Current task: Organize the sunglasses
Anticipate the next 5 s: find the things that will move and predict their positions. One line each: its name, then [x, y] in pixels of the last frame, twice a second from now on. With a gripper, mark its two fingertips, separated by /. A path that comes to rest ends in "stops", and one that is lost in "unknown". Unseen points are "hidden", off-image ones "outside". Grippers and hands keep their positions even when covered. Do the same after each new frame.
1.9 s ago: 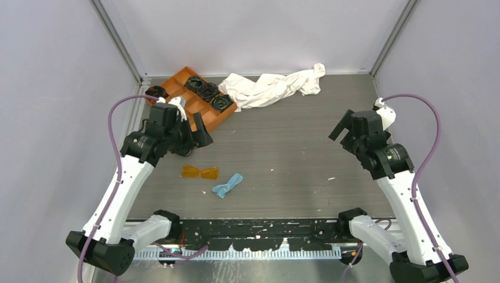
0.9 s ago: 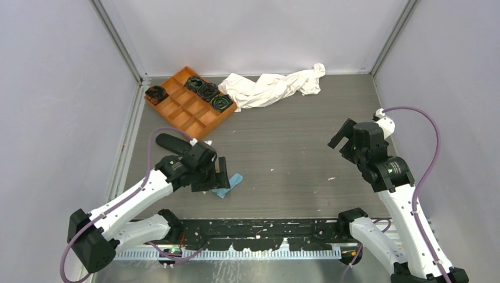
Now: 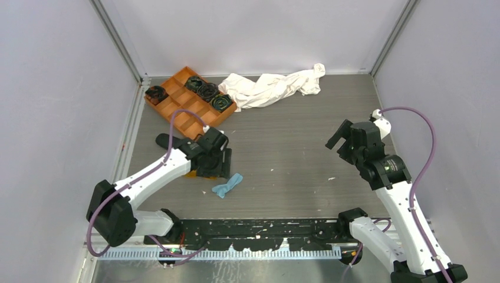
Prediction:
light blue cleaning cloth: [227, 186] [227, 186] [227, 186] [236, 181] [260, 177] [271, 176] stops
black glasses case with tan lining: [174, 145] [174, 145] [174, 145] [174, 145] [174, 145] [174, 145] [174, 145] [174, 145] [174, 145] [174, 145] [202, 136]
robot's left gripper: [210, 176]/[227, 176] [217, 183]/[229, 183] [220, 184]/[226, 183] [236, 176]/[236, 176] [267, 174]/[267, 174] [248, 149]/[264, 150] [190, 150]/[207, 141] [164, 156]/[178, 141] [165, 151]/[176, 136] [170, 150]/[178, 139] [191, 127]/[202, 118]
robot's right gripper: [331, 140]/[352, 154] [330, 141]/[351, 155] [330, 142]/[351, 155] [330, 141]/[352, 156] [336, 144]/[358, 159] [336, 147]/[358, 161] [287, 165]/[308, 171] [284, 162]/[305, 168] [286, 160]/[307, 167] [285, 161]/[306, 167] [280, 158]/[300, 165]

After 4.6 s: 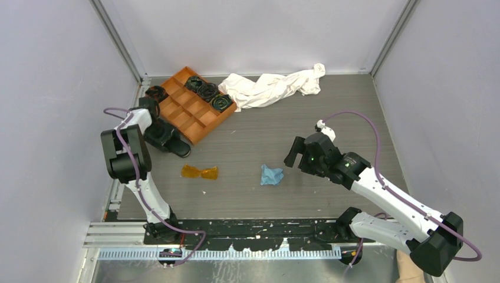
black glasses case with tan lining: [173, 145] [213, 133] [248, 123] [254, 122] stops
robot's left gripper: [170, 150]/[178, 139] [221, 125]/[232, 119] [252, 123]/[254, 118] [262, 123]/[260, 117] [263, 123]/[260, 116] [261, 124]/[258, 116] [261, 124]/[256, 117] stops
robot's right gripper: [285, 161]/[306, 167] [273, 154]/[292, 160] [261, 136]/[269, 141] [257, 126]/[259, 133] [260, 125]/[258, 130] [263, 123]/[256, 130] stops

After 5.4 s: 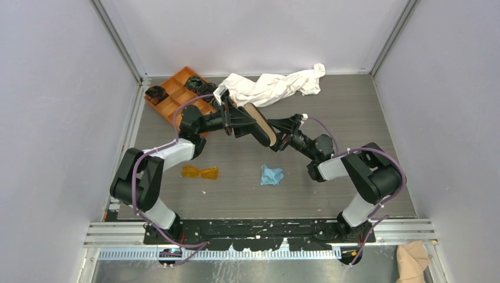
black glasses case with tan lining: [258, 124] [258, 129] [251, 131] [252, 138] [252, 141] [253, 140] [257, 139] [262, 137] [264, 134] [266, 132] [265, 129]
robot's left gripper: [258, 128]/[256, 121] [259, 131]/[257, 125] [255, 129]/[251, 128] [256, 139]/[253, 137] [257, 141]/[254, 139] [258, 139]/[255, 137] [259, 139]/[255, 134] [252, 142]/[254, 143] [259, 149]/[261, 146] [263, 144]/[262, 140] [258, 140]/[256, 134]
robot's right gripper: [266, 122]/[259, 134] [267, 126]/[261, 136] [273, 129]/[279, 138] [267, 138]/[270, 142] [256, 145]/[256, 147] [254, 146]/[253, 147] [255, 143]/[256, 146] [263, 139]/[267, 145] [261, 136]/[264, 142] [264, 134]/[266, 140] [267, 132]/[263, 138]

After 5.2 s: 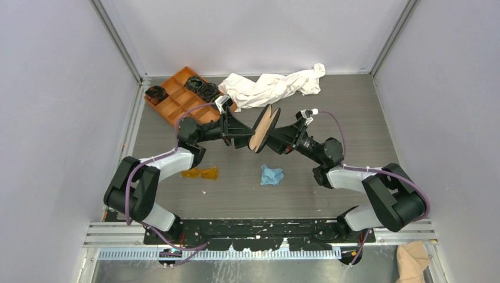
light blue cleaning cloth: [271, 176] [271, 176] [271, 176] [271, 176] [271, 176] [271, 176] [271, 176] [271, 176] [271, 176] [270, 176] [279, 163]
black glasses case with tan lining: [265, 128] [264, 121] [246, 92] [246, 104] [254, 123] [258, 137] [251, 138] stops
robot's left gripper: [257, 138]/[254, 131] [254, 129]/[250, 121] [236, 102]/[229, 96] [237, 112]/[236, 108] [250, 143]/[257, 139] [251, 139]/[258, 137] [236, 134]/[253, 133] [222, 142]/[242, 145] [213, 160]/[234, 160] [215, 162]/[236, 161] [218, 164]/[239, 163]
robot's right gripper: [267, 131]/[262, 137] [267, 125]/[260, 130] [265, 138]/[264, 140] [267, 141]/[267, 147] [292, 154]/[302, 161] [299, 165]/[310, 171] [299, 167]/[313, 174] [284, 176]/[301, 179] [266, 180]/[275, 179] [269, 175]/[274, 174] [278, 164]/[278, 164]

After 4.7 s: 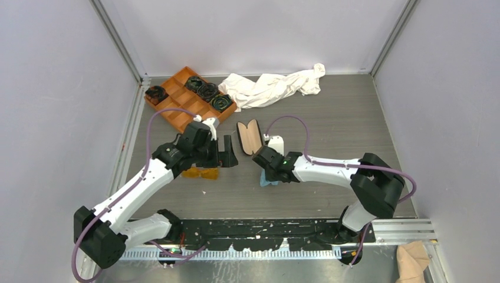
light blue cleaning cloth: [270, 176] [286, 155] [291, 165] [292, 172] [292, 175] [292, 176] [293, 176] [294, 176] [294, 175] [295, 168] [300, 166]
robot's left gripper: [216, 162]/[237, 162] [221, 165]/[242, 164] [226, 154]/[247, 155] [250, 168]/[270, 174] [261, 176]/[276, 177] [260, 177]/[275, 178] [268, 172]/[279, 172] [272, 173]/[279, 173] [279, 172]/[280, 172] [283, 152]/[283, 152] [276, 160]/[281, 161]
robot's right gripper: [272, 174]/[272, 174] [295, 149]/[295, 149] [298, 166]/[304, 168] [302, 166]/[317, 174] [302, 169]/[309, 174] [302, 179]/[303, 179] [304, 171]/[310, 174] [299, 164]/[305, 166] [301, 163]/[301, 163] [302, 148]/[302, 148] [309, 149]/[317, 151]

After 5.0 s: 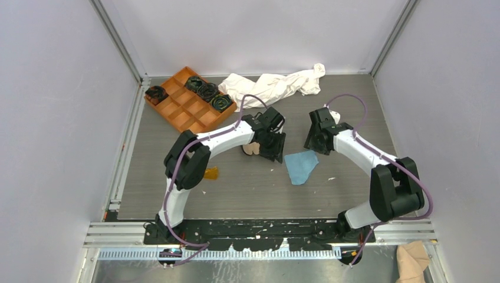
light blue cleaning cloth: [300, 166] [300, 166] [302, 167] [302, 167] [302, 167] [297, 163] [299, 165] [293, 162] [284, 161] [280, 160] [280, 160]
robot's left gripper: [275, 161]/[282, 162] [279, 185]/[291, 187] [287, 177]/[296, 178] [292, 178]/[295, 178] [293, 177]/[293, 177] [284, 165]/[285, 165] [293, 161]/[294, 161] [285, 147]/[286, 147] [272, 155]/[273, 155] stops
robot's right gripper: [308, 148]/[319, 151] [317, 153]/[332, 160] [320, 159]/[335, 167] [319, 159]/[334, 167] [319, 161]/[333, 170] [310, 168]/[324, 176] [308, 167]/[318, 174] [311, 168]/[321, 176] [296, 174]/[303, 179] [287, 164]/[291, 167] [286, 164]/[286, 164]

